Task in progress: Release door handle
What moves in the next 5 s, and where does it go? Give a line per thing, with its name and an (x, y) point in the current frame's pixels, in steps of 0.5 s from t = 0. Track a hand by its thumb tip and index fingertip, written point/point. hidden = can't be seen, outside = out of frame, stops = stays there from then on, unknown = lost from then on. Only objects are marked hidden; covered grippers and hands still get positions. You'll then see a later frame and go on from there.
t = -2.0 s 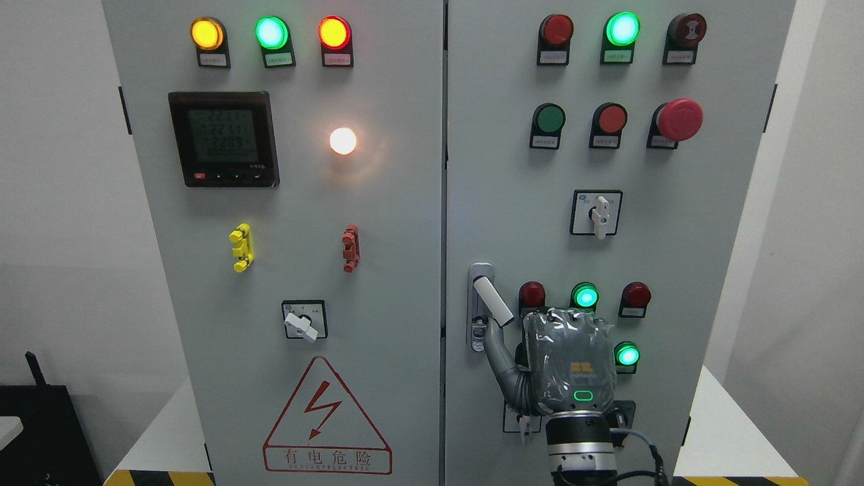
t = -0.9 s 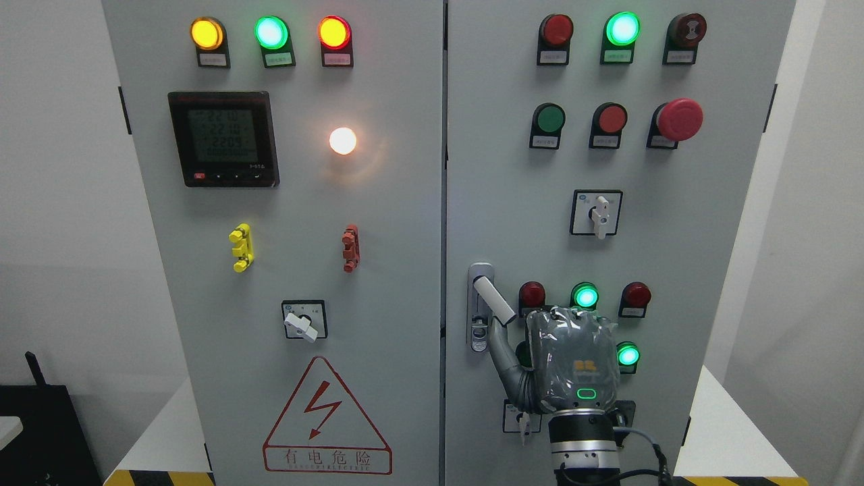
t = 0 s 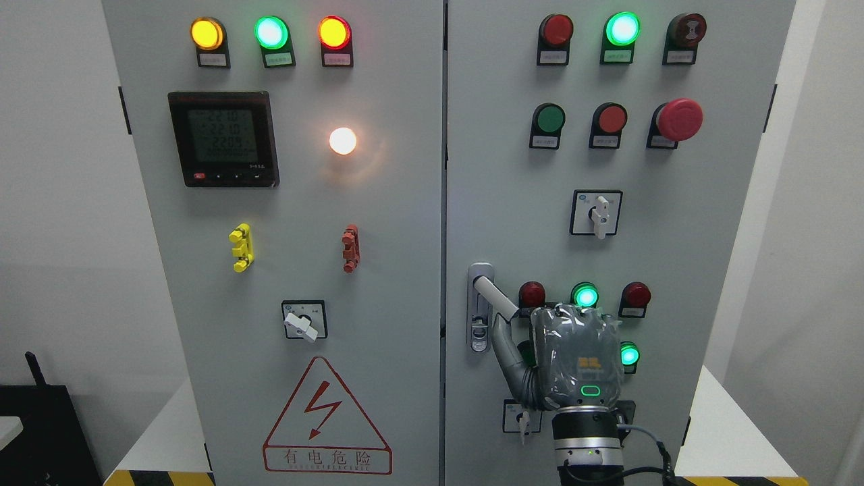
right robot hand: (499, 317)/(539, 317) (502, 316)/(540, 316) (504, 315)/(541, 316) (504, 315)/(542, 316) (506, 315)/(544, 315) (509, 314)/(546, 314) (511, 313)/(547, 313) stops

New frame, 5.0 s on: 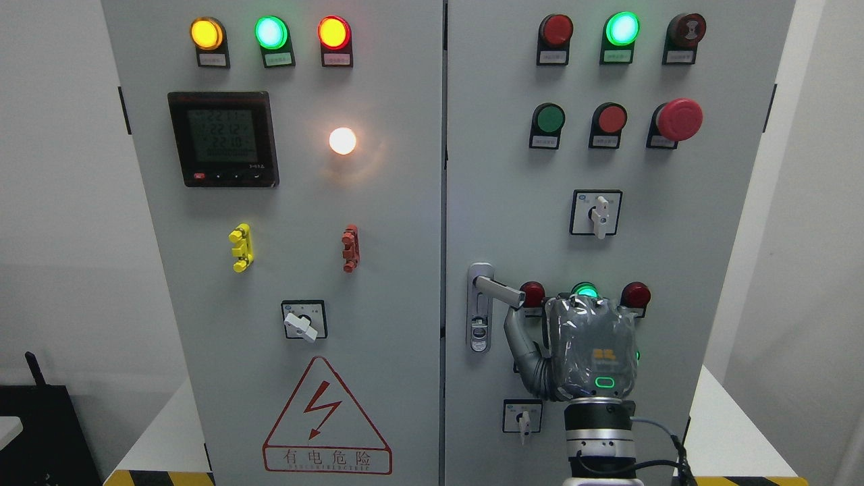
right robot hand: (514, 308)/(551, 308) (514, 308)/(551, 308) (513, 308)/(550, 309) (514, 314)/(549, 318) (508, 335)/(544, 337) (514, 354)/(551, 356) (531, 367)/(567, 370) (574, 368)/(611, 366) (607, 357)/(644, 349) (614, 346)/(649, 336) (595, 348)/(626, 338)

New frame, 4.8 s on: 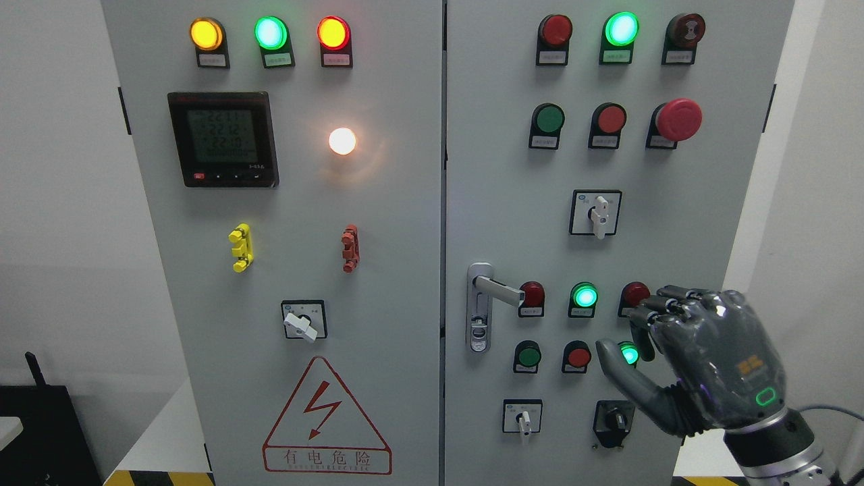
right robot hand: (603, 342)/(639, 335) (581, 359)/(606, 343) (594, 360)/(607, 339) (595, 354)/(605, 335) (571, 348)/(579, 317) (564, 342)/(567, 312) (556, 321)/(556, 293) (541, 300)/(541, 277) (524, 289)/(527, 272) (517, 289)/(525, 274) (514, 284)/(523, 271)

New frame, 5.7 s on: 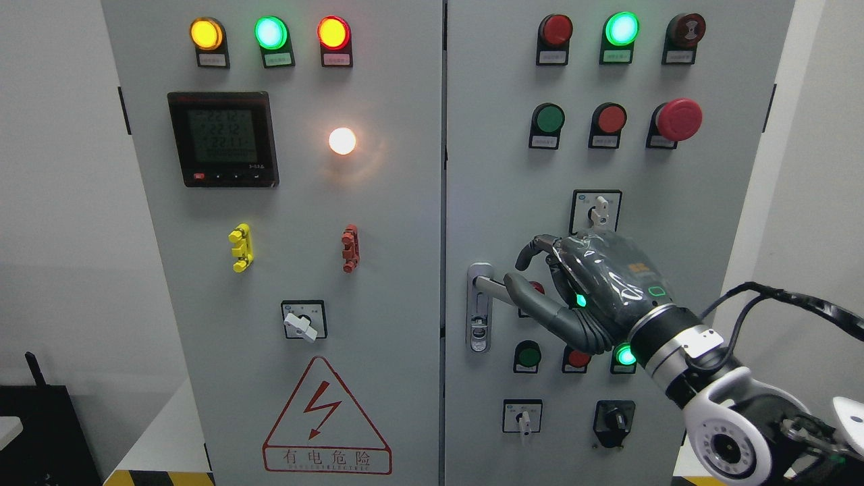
right robot hand: (510, 278)/(520, 267) (506, 281)/(518, 272) (505, 282)/(517, 275) (506, 282)/(518, 277) (506, 283)/(518, 279) (506, 285)/(518, 281) (504, 286)/(518, 283) stops

